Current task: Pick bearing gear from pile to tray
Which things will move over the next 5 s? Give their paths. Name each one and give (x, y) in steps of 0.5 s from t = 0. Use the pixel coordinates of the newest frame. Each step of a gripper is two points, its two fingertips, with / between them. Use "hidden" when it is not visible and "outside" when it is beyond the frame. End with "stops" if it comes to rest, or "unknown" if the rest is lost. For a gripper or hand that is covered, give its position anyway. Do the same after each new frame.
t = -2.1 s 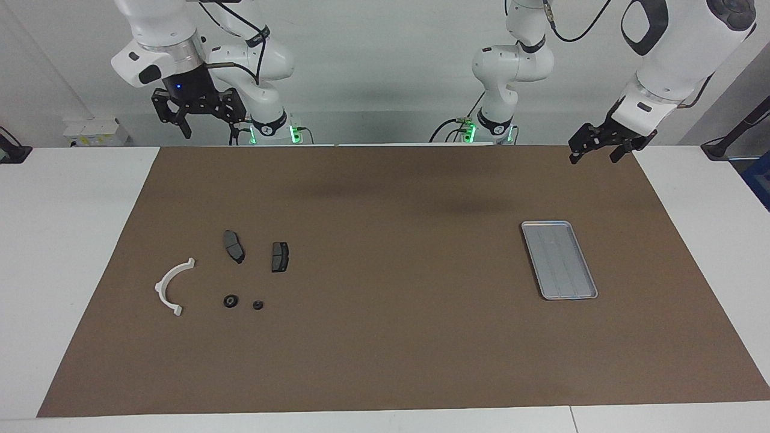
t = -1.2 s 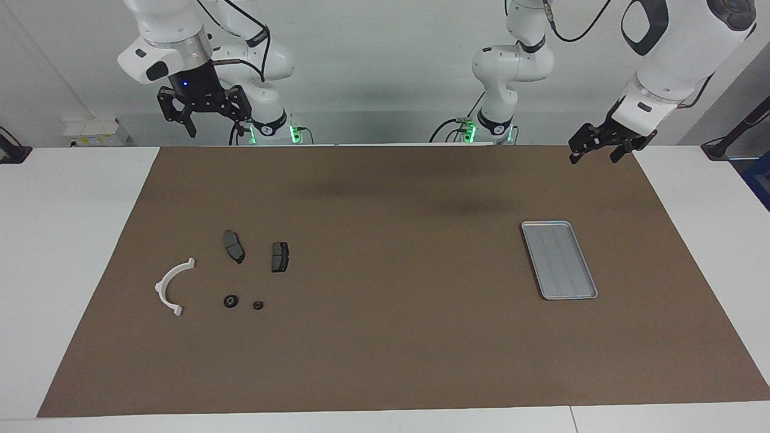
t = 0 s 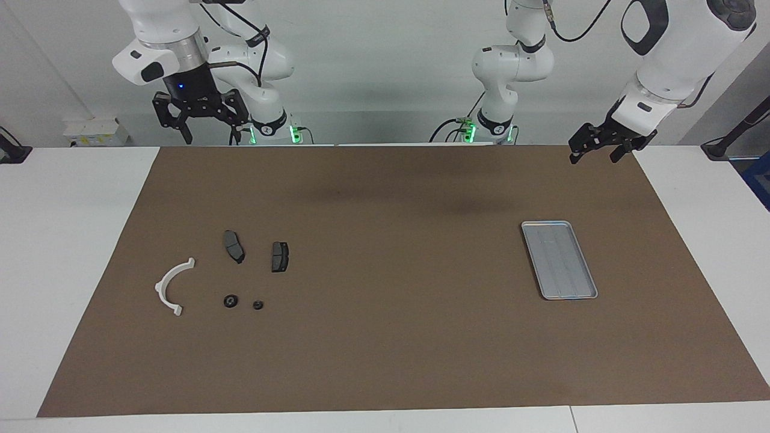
small black bearing gear: (257, 306) (257, 306) (257, 306) (257, 306) (257, 306) (257, 306) (257, 306) (257, 302) (260, 281) (302, 233) (380, 222)
robot's right gripper: (194, 149)/(239, 147) (217, 223)/(256, 224) (235, 273)/(269, 277) (247, 295)/(277, 301) (250, 297)/(276, 303) (251, 300)/(271, 304) (254, 303)/(267, 306) (256, 304)/(264, 306) (247, 279)/(256, 281) (324, 220)/(333, 224) (390, 224)/(397, 228)

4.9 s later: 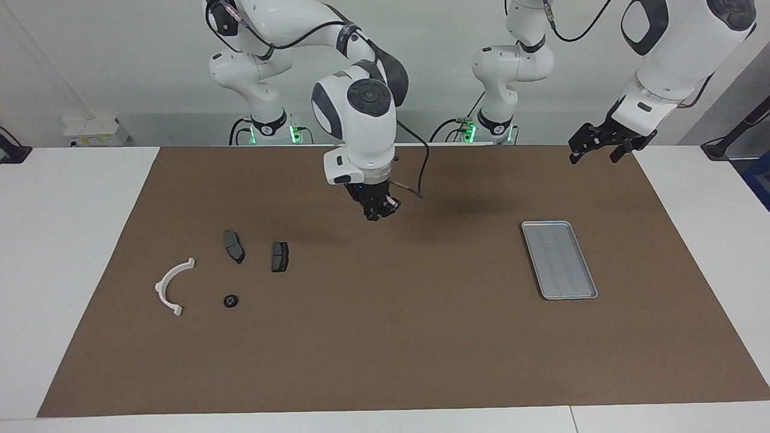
small black bearing gear: (373, 218) (410, 243) (410, 250) stops
large black bearing gear: (230, 301) (230, 301) (230, 301) (230, 301) (230, 301) (230, 301) (230, 301) (230, 301) (229, 301) (227, 296) (227, 272)
robot's left gripper: (575, 160)/(613, 159) (572, 160)/(609, 160) (574, 161)/(612, 160) (546, 167)/(584, 164) (456, 212)/(492, 206) (411, 259)/(442, 251) (399, 255)/(429, 249) (394, 250)/(424, 243) (395, 251)/(424, 244) (396, 254)/(423, 248) (402, 255)/(416, 252)
robot's right gripper: (386, 221)/(393, 226) (407, 241)/(414, 245) (407, 246)/(415, 252) (388, 238)/(411, 258) (295, 244)/(328, 260) (213, 278)/(248, 285) (209, 292)/(241, 301) (213, 292)/(242, 303) (224, 296)/(236, 300) (224, 291)/(235, 296) (225, 257)/(238, 261)

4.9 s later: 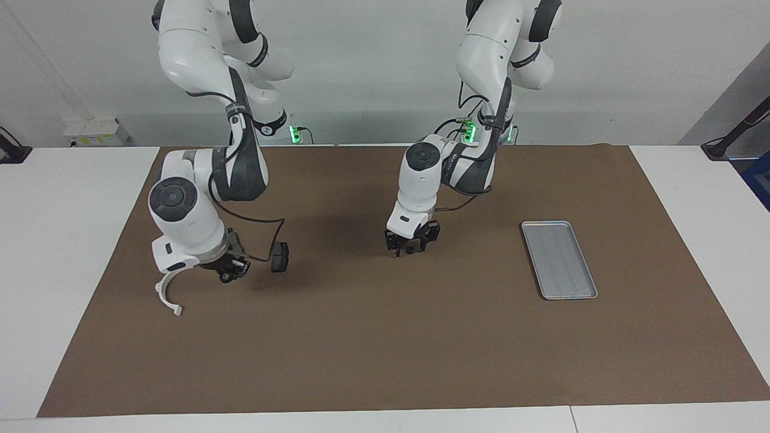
small black bearing gear: (410, 250) (437, 258) (532, 250) (545, 235) stops
large black bearing gear: (225, 278) (237, 240) (282, 225) (396, 215) (416, 228) (410, 242) stops
robot's left gripper: (400, 255)/(418, 251) (428, 259)/(435, 258) (563, 247)/(572, 246) (548, 236)/(556, 236) (544, 237)/(552, 237) (538, 237)/(556, 237) (534, 240)/(566, 239) (420, 231)/(449, 224) (407, 245)/(435, 238) (399, 248)/(428, 241) (393, 245)/(422, 239)
robot's right gripper: (223, 263)/(236, 267) (231, 233)/(245, 237) (319, 209)/(330, 216) (400, 207)/(410, 214) (412, 233)/(421, 239) (408, 239)/(418, 246) (368, 239)/(394, 259) (287, 244)/(324, 253) (227, 258)/(267, 256) (195, 223)/(239, 218) (185, 140)/(232, 140)

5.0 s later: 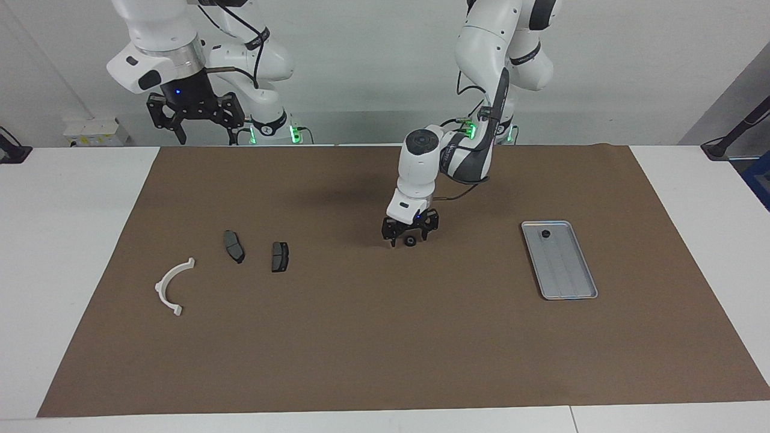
large black bearing gear: (410, 242) (411, 242) (441, 252) (526, 257) (561, 254) (555, 256) stops
robot's left gripper: (393, 246)/(422, 240) (403, 247)/(415, 244) (460, 261)/(472, 258) (563, 256)/(575, 255) (554, 258)/(566, 257) (551, 260)/(563, 259) (546, 259)/(567, 258) (579, 246)/(613, 242) (610, 197)/(645, 190) (593, 161)/(627, 155) (587, 160)/(623, 155)

